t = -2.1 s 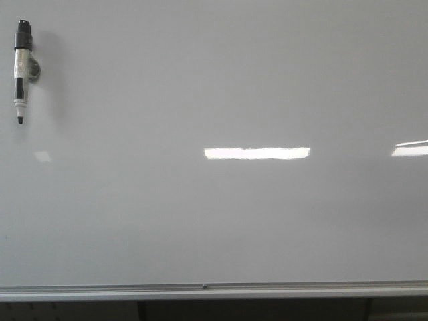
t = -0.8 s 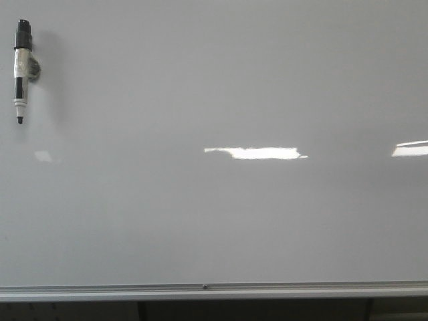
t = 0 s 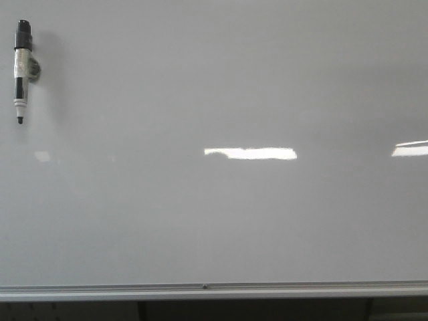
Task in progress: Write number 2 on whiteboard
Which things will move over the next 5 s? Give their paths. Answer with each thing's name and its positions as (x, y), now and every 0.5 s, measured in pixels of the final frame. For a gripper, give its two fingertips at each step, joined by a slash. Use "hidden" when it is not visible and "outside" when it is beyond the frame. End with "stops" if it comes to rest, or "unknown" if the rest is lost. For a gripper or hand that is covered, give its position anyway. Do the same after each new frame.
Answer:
black and white marker with taped magnet: (23, 70) (23, 70) (23, 70) (23, 70) (23, 70) (23, 70) (22, 71) (41, 71) (90, 65) (139, 60) (201, 49)
left gripper: outside outside outside outside (15, 85)/(8, 65) (43, 94)/(39, 67) (43, 101)/(51, 74) (45, 106)/(60, 79) (74, 114)/(86, 89) (103, 121)/(111, 98) (158, 115)/(166, 93)
right gripper: outside outside outside outside outside outside outside outside outside (338, 54)/(294, 20) (311, 51)/(272, 18)

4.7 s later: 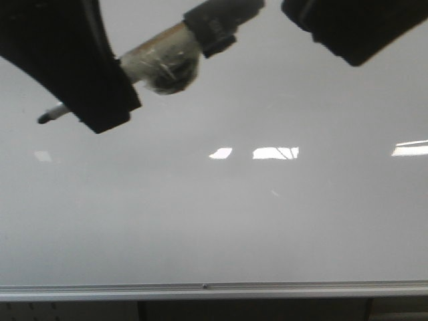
black and white marker with taped magnet: (159, 58) (228, 44) (225, 46) (225, 49) (361, 15) (422, 22) (413, 31) (389, 44) (383, 65) (392, 82) (400, 98)
left gripper: (115, 124)/(122, 102) (187, 109)/(195, 87) (183, 111)/(191, 90) (182, 115)/(192, 93) (62, 84)/(73, 63) outside outside outside outside outside outside
right gripper: (338, 54)/(294, 20) (293, 50)/(258, 17) (300, 55)/(267, 20) (294, 52)/(271, 21) outside outside (415, 39)/(420, 17) (391, 50)/(402, 48) (379, 69)/(395, 80) (387, 88)/(401, 97) (394, 107)/(408, 115)

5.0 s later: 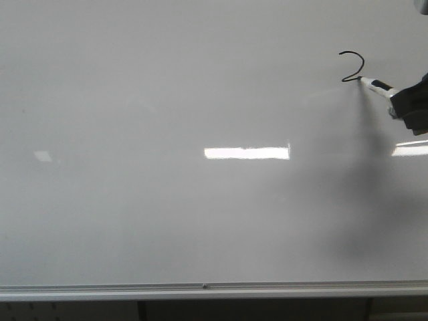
black and white marker with taped magnet: (400, 98) (411, 81) (364, 107) (308, 77) (309, 79) (277, 79) (200, 57) hidden hidden hidden (0, 60)
left gripper: outside outside (3, 37)/(21, 28) (104, 46)/(129, 35) (234, 114)/(248, 88) (230, 118)/(239, 95) (165, 83)/(161, 70) outside outside outside (0, 90)/(2, 72)
right gripper: (395, 107)/(408, 115) (419, 101)/(421, 67) (420, 114)/(407, 87) (378, 95)/(364, 59) (378, 96)/(364, 60) outside outside outside outside outside outside

